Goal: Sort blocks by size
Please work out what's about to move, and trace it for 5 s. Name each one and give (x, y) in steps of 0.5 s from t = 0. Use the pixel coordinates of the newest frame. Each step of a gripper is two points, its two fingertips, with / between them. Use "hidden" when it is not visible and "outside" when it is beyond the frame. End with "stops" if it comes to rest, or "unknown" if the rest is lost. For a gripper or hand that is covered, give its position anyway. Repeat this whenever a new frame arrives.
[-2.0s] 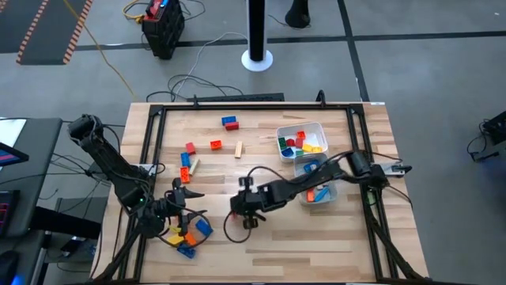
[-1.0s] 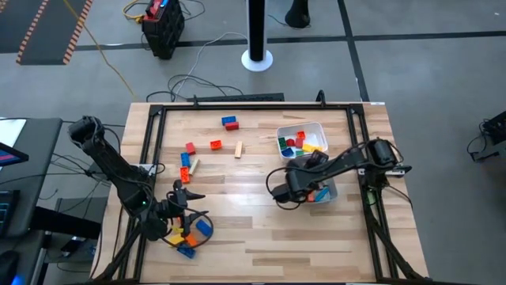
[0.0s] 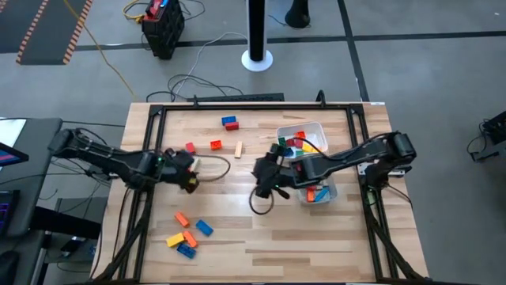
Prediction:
plain wooden block: (195, 166) hidden hidden hidden hidden (233, 178) (242, 183) (244, 182) (264, 181) hidden hidden
robot's left gripper: (191, 162)/(198, 171) (191, 156)/(199, 164) (194, 163)/(199, 170) (202, 164)/(203, 166) (220, 173)/(221, 176) (239, 179)/(239, 182) (248, 183)/(248, 186) (249, 182)/(248, 186) (240, 174)/(242, 186) (225, 170)/(227, 182) (232, 155)/(238, 164)
robot's right gripper: (253, 171)/(258, 159) (248, 169)/(252, 157) (250, 170)/(254, 157) (257, 171)/(261, 158) (245, 179)/(248, 165) (240, 186)/(242, 171) (240, 186)/(242, 171) (241, 183)/(241, 179) (255, 184)/(256, 180) (304, 172)/(308, 167) (301, 166)/(308, 157)

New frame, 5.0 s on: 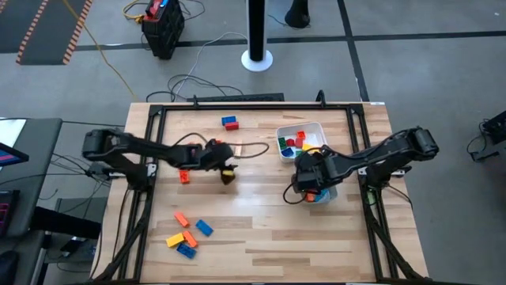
plain wooden block: (239, 150) hidden hidden hidden (256, 171) (255, 183) (250, 185) (247, 187) (247, 188) hidden hidden
robot's left gripper: (232, 155)/(238, 164) (238, 144)/(245, 151) (241, 151)/(243, 153) (249, 155)/(250, 157) (259, 172)/(259, 175) (259, 183)/(259, 186) (253, 183)/(253, 186) (253, 186)/(253, 189) (253, 187)/(253, 190) (253, 183)/(253, 189) (245, 167)/(247, 179)
robot's right gripper: (301, 166)/(308, 157) (294, 161)/(301, 153) (294, 163)/(300, 155) (284, 172)/(288, 164) (269, 180)/(272, 171) (247, 188)/(249, 179) (245, 195)/(246, 185) (244, 190)/(246, 180) (242, 193)/(243, 183) (241, 190)/(242, 185) (266, 181)/(266, 178)

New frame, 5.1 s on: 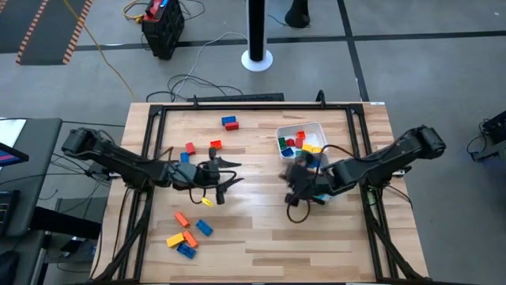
orange toy brick: (216, 145) (216, 145) (216, 145) (216, 145) (217, 144) (225, 144) (245, 144) (269, 142) (288, 139) (290, 136) (290, 135)
robot's left gripper: (240, 164)/(243, 176) (214, 153)/(220, 162) (206, 151)/(211, 160) (212, 140)/(217, 148) (216, 143)/(220, 151) (220, 142)/(222, 147) (253, 141)/(255, 147) (282, 134)/(283, 140) (287, 131)/(290, 143) (252, 129)/(254, 141) (236, 118)/(239, 129)
robot's right gripper: (277, 177)/(279, 173) (303, 171)/(308, 165) (284, 173)/(288, 166) (276, 171)/(279, 164) (276, 173)/(279, 165) (278, 177)/(281, 170) (277, 178)/(280, 171) (270, 183)/(271, 176) (273, 183)/(275, 177) (284, 185)/(286, 179) (285, 187)/(288, 181)

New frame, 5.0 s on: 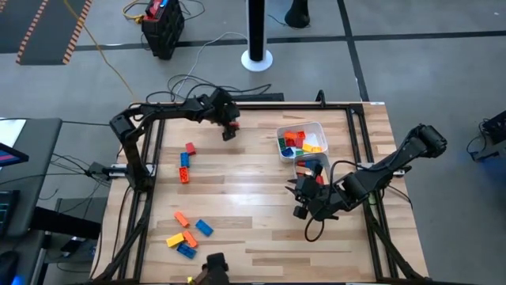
red block: (232, 126) (232, 127) (247, 137) (248, 137) (248, 137) (249, 136) (264, 150) (288, 164) (302, 166) (306, 166) (307, 165)
robot's left gripper: (236, 118)/(239, 129) (231, 127)/(233, 137) (236, 135)/(237, 143) (248, 130)/(250, 139) (251, 133)/(253, 143) (252, 129)/(253, 135) (270, 151)/(269, 157) (292, 163)/(292, 169) (310, 166)/(309, 176) (291, 157)/(291, 170) (246, 145)/(248, 156)
robot's right gripper: (285, 187)/(288, 181) (285, 188)/(287, 181) (284, 188)/(286, 182) (284, 187)/(286, 181) (284, 189)/(286, 183) (285, 188)/(287, 182) (290, 191)/(292, 185) (292, 191)/(294, 184) (294, 195)/(296, 188) stops

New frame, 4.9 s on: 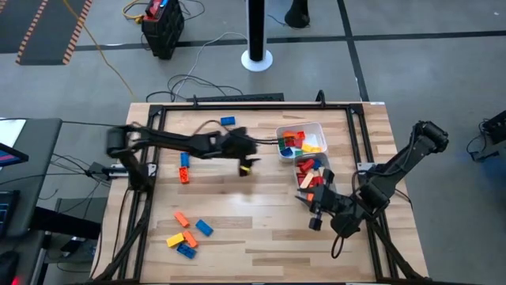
red block: hidden hidden hidden hidden hidden hidden hidden hidden (206, 142) (213, 144) (235, 154)
robot's left gripper: (257, 147)/(258, 158) (203, 143)/(208, 153) (192, 143)/(197, 153) (188, 146)/(194, 153) (194, 149)/(194, 150) (201, 151)/(201, 151) (207, 148)/(207, 148) (198, 138)/(203, 145) (196, 137)/(202, 147) (198, 142)/(201, 147) (234, 153)/(236, 158)

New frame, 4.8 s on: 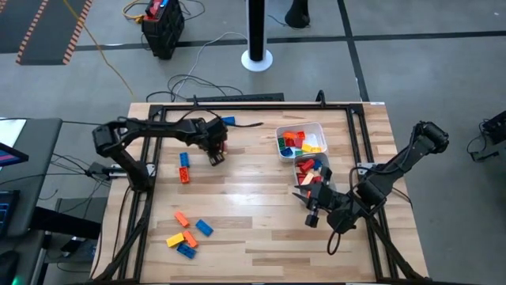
red block: (222, 147) (255, 165) (293, 177) (299, 175) (304, 173) stops
blue toy brick: (228, 121) (228, 121) (228, 121) (228, 121) (228, 121) hidden (228, 121) (228, 121) (229, 129) (231, 135) (236, 132)
robot's left gripper: (218, 146)/(220, 151) (254, 164)/(255, 170) (293, 175)/(293, 182) (303, 172)/(303, 186) (267, 167)/(268, 181) (232, 132)/(235, 141) (226, 114)/(230, 122) (228, 109)/(233, 119) (227, 125)/(230, 133) (232, 137)/(233, 145) (233, 132)/(237, 139)
robot's right gripper: (292, 193)/(295, 186) (291, 192)/(293, 186) (293, 204)/(295, 197) (294, 204)/(295, 198) (295, 209)/(296, 202) (292, 207)/(294, 200) stops

